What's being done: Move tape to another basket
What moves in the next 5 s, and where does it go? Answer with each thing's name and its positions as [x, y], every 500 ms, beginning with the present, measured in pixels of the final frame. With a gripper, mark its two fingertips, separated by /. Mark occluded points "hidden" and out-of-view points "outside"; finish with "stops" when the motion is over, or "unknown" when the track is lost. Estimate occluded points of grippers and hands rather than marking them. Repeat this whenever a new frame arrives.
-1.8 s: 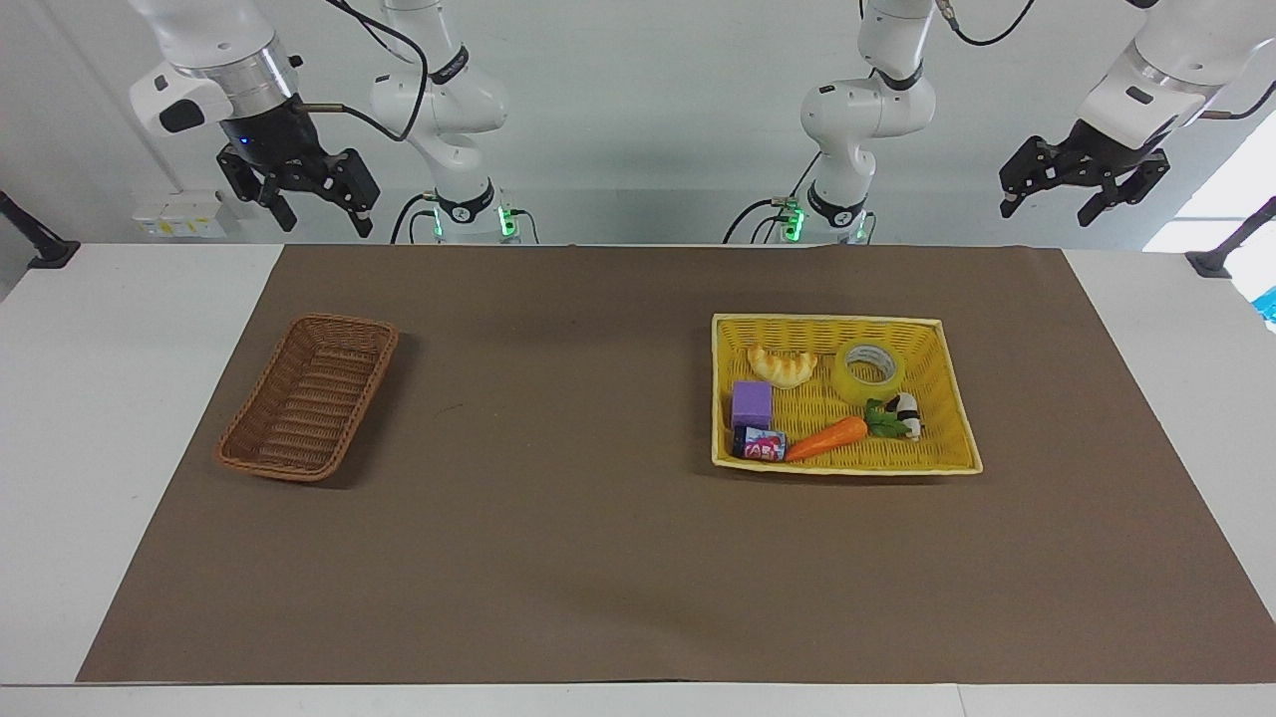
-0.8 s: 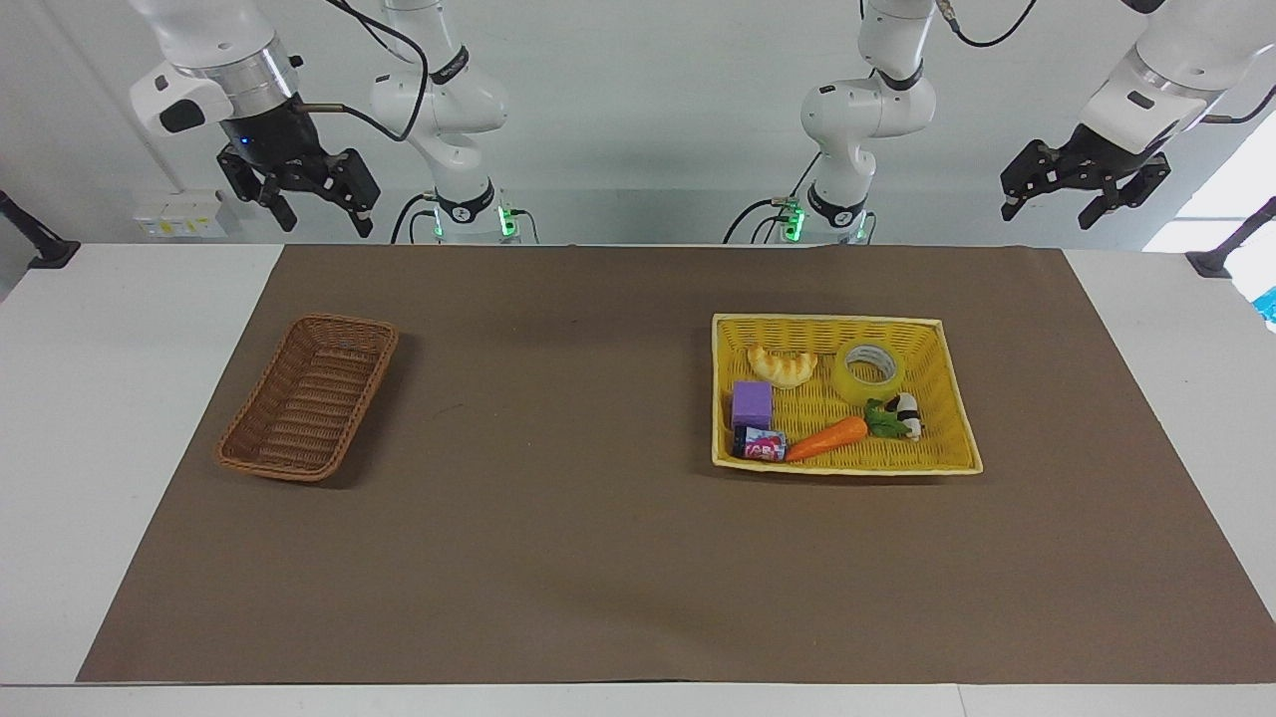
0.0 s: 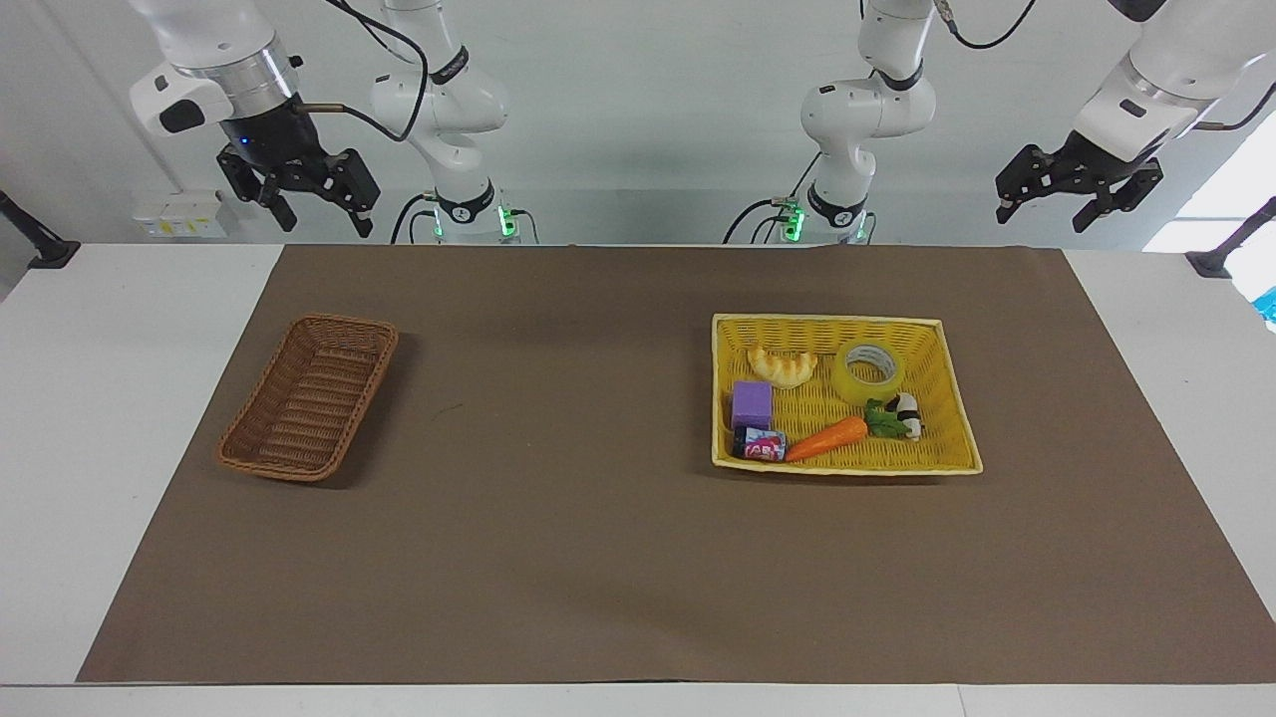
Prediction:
yellow tape roll: [867, 370] [867, 370] [867, 370] [867, 370] [867, 370] [867, 370] [866, 370] [872, 357] [878, 345] [848, 328] [743, 307]
robot's left gripper: [1005, 218]/[1076, 225] [988, 233]/[1058, 241] [967, 255]/[1035, 263] [931, 287]/[995, 296] [895, 322]/[953, 330] [866, 359]/[918, 366] [871, 374]/[892, 376] [884, 366]/[897, 368] [903, 346]/[917, 347] [861, 337]/[875, 338] [766, 315]/[778, 315]
robot's right gripper: [293, 226]/[364, 231] [293, 226]/[364, 231] [293, 226]/[364, 231] [293, 226]/[364, 231] [293, 226]/[364, 231] [293, 226]/[364, 231] [293, 226]/[364, 231] [293, 226]/[364, 231] [293, 226]/[364, 231] [327, 225]/[398, 226] [412, 266]/[479, 254]

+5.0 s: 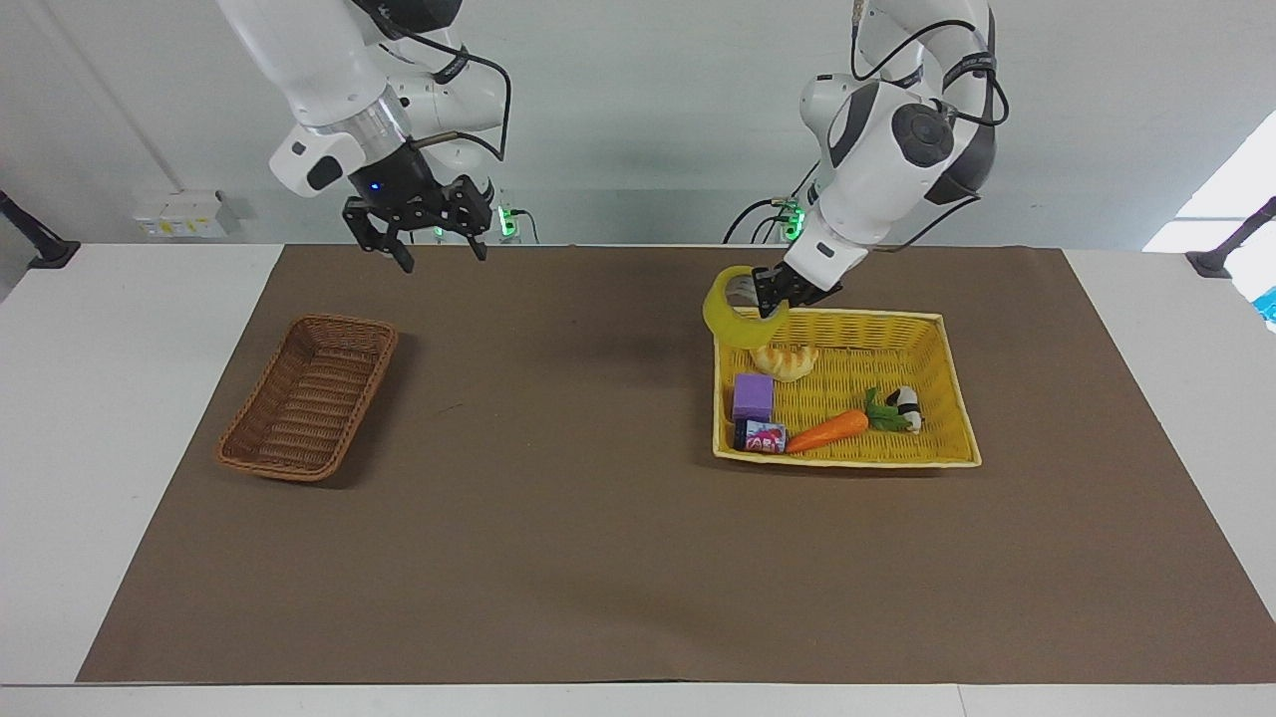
yellow tape roll: [744, 307] [698, 295] [603, 291] [585, 287] [575, 283] [569, 283] [534, 286] [444, 294] [362, 334] [329, 384] [321, 377]
robot's left gripper: [767, 316]/[780, 316] [678, 299]/[690, 300] [616, 301]/[628, 304] [604, 298]/[616, 301] [587, 289]/[599, 293] [577, 274]/[612, 287] [618, 282]/[653, 285] [733, 329]/[770, 323] [864, 343]/[916, 343] [946, 309]/[1008, 312] [970, 265]/[1039, 267]
robot's right gripper: [410, 265]/[478, 254] [518, 288]/[573, 267] [554, 298]/[600, 269] [541, 307]/[585, 273] [562, 291]/[580, 277] [563, 289]/[563, 289] [548, 290]/[548, 290] [441, 302]/[441, 302] [352, 340]/[352, 340] [329, 393]/[329, 393] [324, 392]/[324, 392]

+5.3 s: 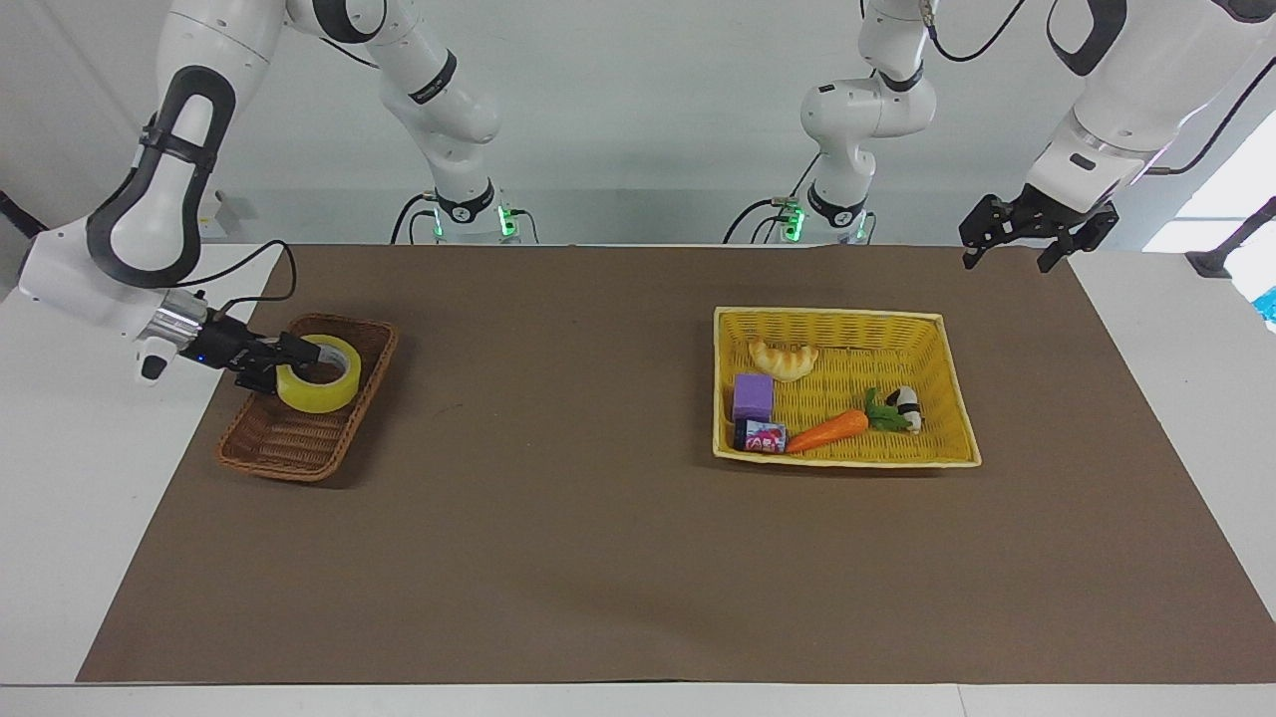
robot's left gripper: [972, 264]/[1041, 266] [970, 262]/[1039, 266] [983, 238]/[1054, 241] [979, 234]/[1049, 237] stops
robot's right gripper: [318, 383]/[318, 383] [320, 381]/[320, 381] [312, 387]/[312, 387] [306, 398]/[328, 382] [267, 413]/[314, 389] [263, 388]/[329, 378] [315, 289]/[384, 294] [294, 218]/[361, 225] stops

